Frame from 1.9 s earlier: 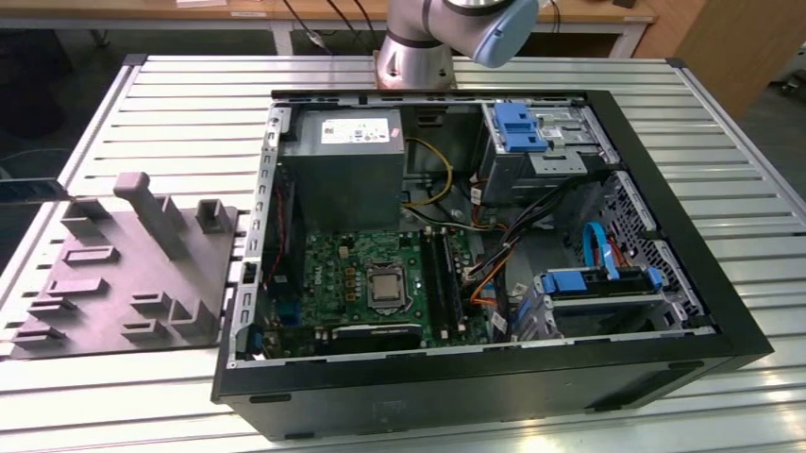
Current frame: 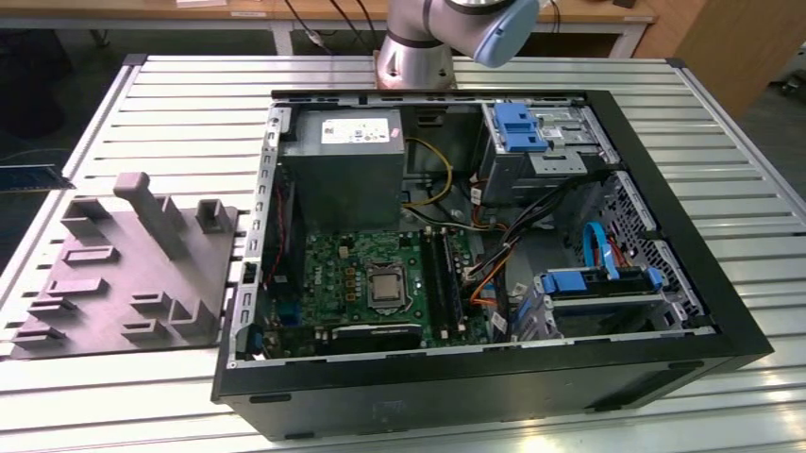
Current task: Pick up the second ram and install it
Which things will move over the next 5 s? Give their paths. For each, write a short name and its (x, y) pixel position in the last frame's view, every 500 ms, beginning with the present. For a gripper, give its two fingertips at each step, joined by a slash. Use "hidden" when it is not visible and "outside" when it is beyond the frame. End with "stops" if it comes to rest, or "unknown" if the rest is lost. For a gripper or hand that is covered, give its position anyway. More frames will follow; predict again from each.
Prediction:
blue RAM stick: (0, 180) (9, 180) (18, 179) (27, 179) (41, 178) (60, 178) (79, 177) (97, 177) (116, 176) (136, 175) (155, 175)
gripper: outside outside outside (11, 190)/(10, 192) (27, 189)/(26, 191) (45, 188)/(45, 190) (66, 187)/(66, 189) (88, 186)/(88, 188) (110, 186)/(109, 187) (131, 185)/(131, 186) (150, 184)/(150, 185)

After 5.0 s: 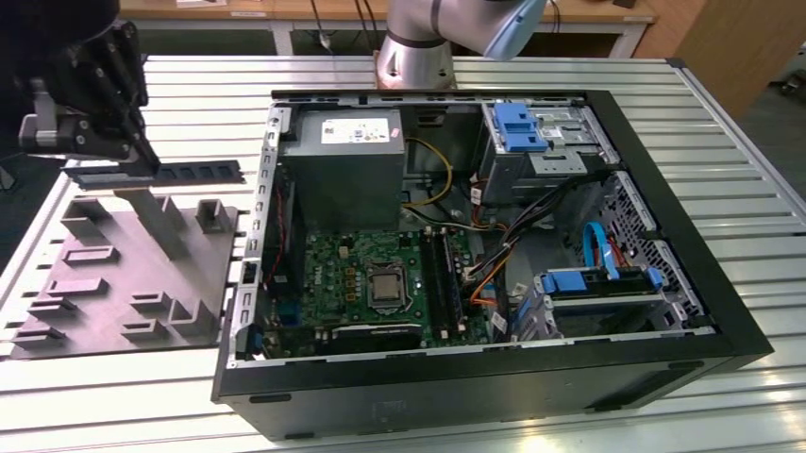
blue RAM stick: (155, 175) (177, 174) (198, 173) (218, 172) (244, 171) (271, 171) (296, 170) (315, 170) (334, 172) (356, 175) (373, 176)
gripper: (150, 184)/(150, 185) (172, 183)/(171, 185) (193, 182)/(193, 184) (215, 181)/(215, 182) (240, 180)/(240, 181) (266, 179)/(265, 180) (289, 178)/(289, 179) (311, 178)/(311, 179) (332, 180)/(332, 181) (349, 181)/(349, 183) (367, 182)/(368, 184)

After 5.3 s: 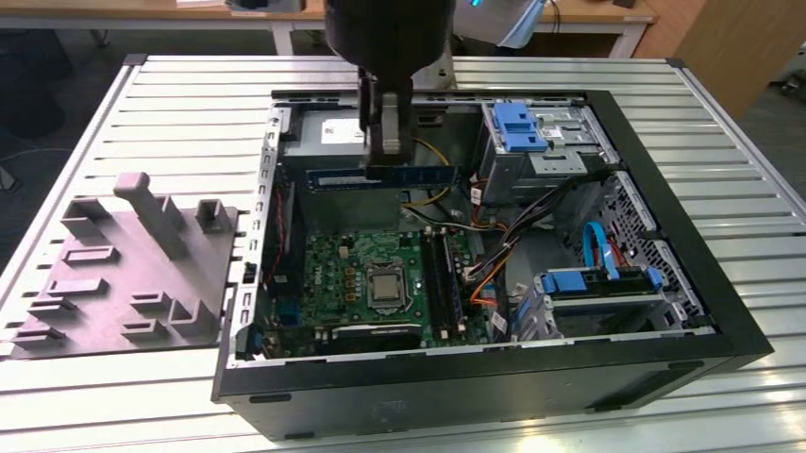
blue RAM stick: (383, 177) (390, 183) (397, 189) (404, 195) (406, 199) (406, 203) (408, 207) (412, 209) (412, 212) stops
gripper: (377, 183)/(378, 185) (391, 187)/(392, 189) (400, 194)/(400, 195) (404, 200)/(404, 201) (404, 206)/(404, 208) (404, 208)/(404, 210) (406, 211)/(406, 212) (409, 212)/(409, 213) (409, 214)/(409, 216) stops

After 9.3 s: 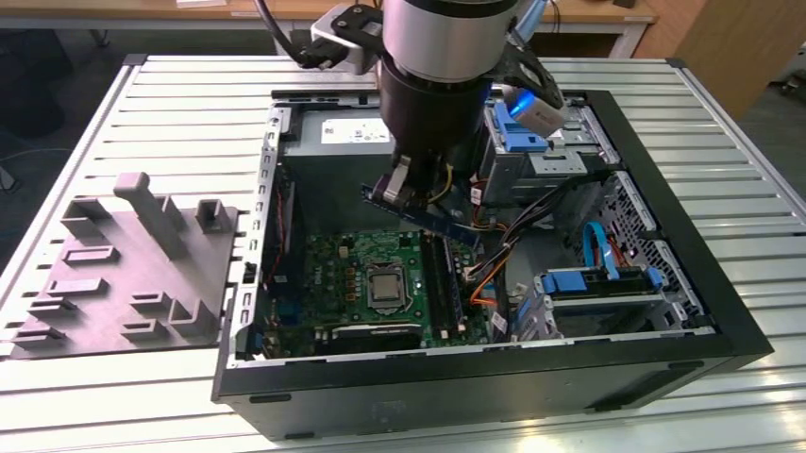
blue RAM stick: (419, 216) (421, 218) (423, 219) (425, 221) (426, 222) (427, 224) (428, 225) (429, 227) stops

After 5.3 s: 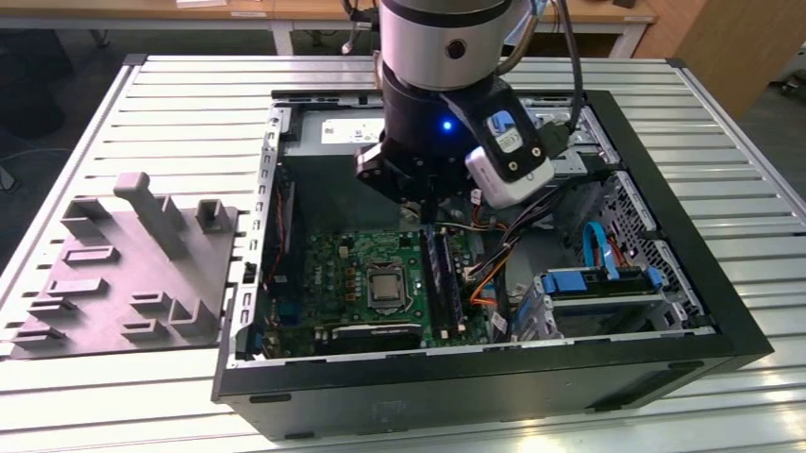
blue RAM stick: (429, 234) (429, 235) (429, 236) (429, 237) (429, 238) (429, 239) (429, 240) (429, 242) (429, 247) (428, 253) (428, 258)
gripper: (431, 224)/(429, 224) (431, 226)/(430, 226) (431, 226)/(430, 226) (431, 227)/(429, 227) (431, 228)/(429, 228) (431, 229)/(429, 229) (430, 231)/(429, 231) (430, 233)/(428, 233) (429, 237)/(428, 237) (429, 242)/(427, 242) (428, 246)/(427, 247)

